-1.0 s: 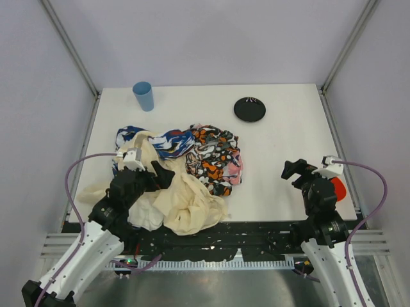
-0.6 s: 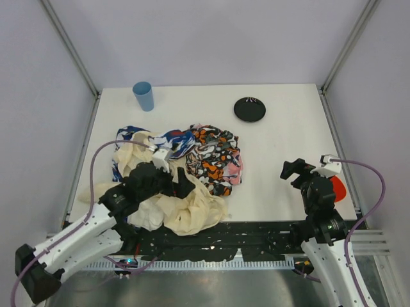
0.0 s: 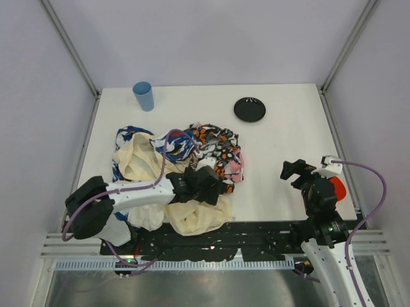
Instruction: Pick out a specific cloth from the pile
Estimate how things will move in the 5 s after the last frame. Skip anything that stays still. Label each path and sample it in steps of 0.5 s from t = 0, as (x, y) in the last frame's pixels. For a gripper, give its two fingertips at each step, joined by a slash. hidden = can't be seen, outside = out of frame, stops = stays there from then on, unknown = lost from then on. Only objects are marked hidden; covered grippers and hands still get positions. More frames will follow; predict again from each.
teal cloth: hidden hidden hidden (191, 184) (191, 184) (191, 184) hidden hidden (191, 184) (198, 164) (256, 154)
cream cloth: (169, 186) (171, 179) (170, 168) (163, 168) (161, 169) (160, 170) (160, 170) (160, 170) (160, 170) (157, 171) (160, 175)
orange and black camouflage cloth: (213, 156) (213, 146) (196, 126) (186, 123) (185, 126) (186, 127) (186, 128) (186, 128) (184, 128) (181, 127) (179, 133)
pink patterned cloth: (231, 166) (230, 162) (225, 158) (222, 155) (222, 155) (222, 155) (222, 155) (222, 155) (222, 155) (224, 158) (221, 147)
blue and white patterned cloth: (152, 150) (147, 150) (135, 157) (133, 161) (135, 160) (136, 160) (136, 160) (136, 160) (136, 160) (136, 160) (138, 153)
white cloth: (151, 210) (153, 210) (162, 207) (163, 207) (163, 207) (163, 207) (163, 207) (163, 207) (163, 207) (172, 207) (172, 208)
left gripper: (222, 182)/(219, 194) (206, 166)/(208, 173) (168, 139)/(173, 144) (156, 136)/(161, 140) (156, 138)/(161, 142) (156, 140)/(161, 144) (156, 141)/(161, 145) (156, 141)/(161, 145) (154, 140)/(160, 145) (154, 141)/(159, 146) (150, 153)/(156, 158)
right gripper: (285, 162)/(281, 178) (285, 162)/(281, 179) (284, 162)/(281, 179) (269, 166)/(271, 182) (241, 174)/(252, 189) (198, 183)/(210, 193) (188, 182)/(194, 192) (187, 184)/(192, 191) (190, 185)/(192, 188) (205, 136)/(206, 139) (299, 65)/(301, 68)

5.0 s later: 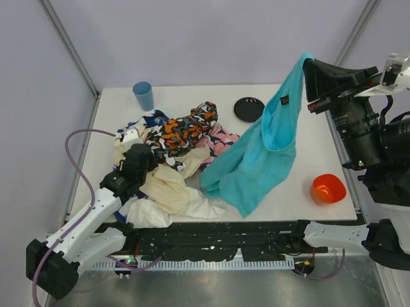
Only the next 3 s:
teal cloth: (259, 153) (275, 135) (297, 128) (300, 133) (296, 136) (287, 143) (287, 143)
orange and black camouflage cloth: (179, 134) (187, 138) (190, 139) stops
pink patterned cloth: (220, 146) (224, 158) stops
left gripper: (150, 153)/(156, 159) (153, 149)/(169, 161) (153, 148)/(175, 161) (148, 150)/(174, 161) (145, 152)/(173, 163) stops
right gripper: (305, 60)/(307, 63) (305, 66)/(307, 69) (326, 69)/(328, 71) (313, 84)/(315, 87) (309, 112)/(311, 115) (280, 136)/(285, 142) (281, 129)/(293, 141)

